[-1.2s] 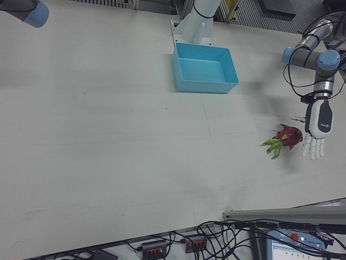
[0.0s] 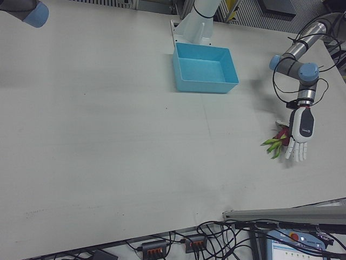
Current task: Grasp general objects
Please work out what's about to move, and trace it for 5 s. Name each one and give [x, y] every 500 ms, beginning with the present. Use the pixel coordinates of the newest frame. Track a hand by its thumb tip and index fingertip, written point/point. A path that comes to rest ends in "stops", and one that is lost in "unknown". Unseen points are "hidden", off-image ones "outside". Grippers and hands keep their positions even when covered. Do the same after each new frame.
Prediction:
dragon fruit: [287, 138] [287, 138] [286, 136] [272, 123] [246, 101] [222, 77] [198, 51] [198, 53] [204, 60] [209, 67] [213, 61]
robot hand: [276, 122]/[287, 158] [276, 121]/[282, 150] [274, 119]/[283, 146] [264, 106]/[268, 132] [245, 84]/[241, 109] [224, 62]/[213, 84] [198, 39]/[185, 54] [199, 42]/[186, 55] [204, 49]/[192, 61] [210, 56]/[198, 68] [215, 49]/[202, 60]

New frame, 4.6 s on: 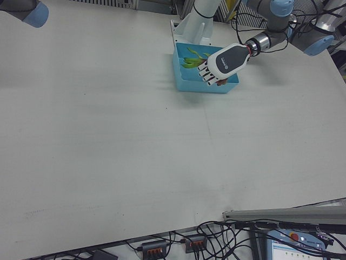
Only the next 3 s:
dragon fruit: [209, 68] [213, 60] [217, 52] [216, 47] [214, 46] [211, 56] [209, 62]
robot hand: [211, 56]/[198, 69] [215, 48]/[202, 59] [219, 40]/[206, 49] [219, 35]/[203, 44] [224, 35]/[203, 46] [237, 45]/[211, 62] [246, 51]/[217, 72]

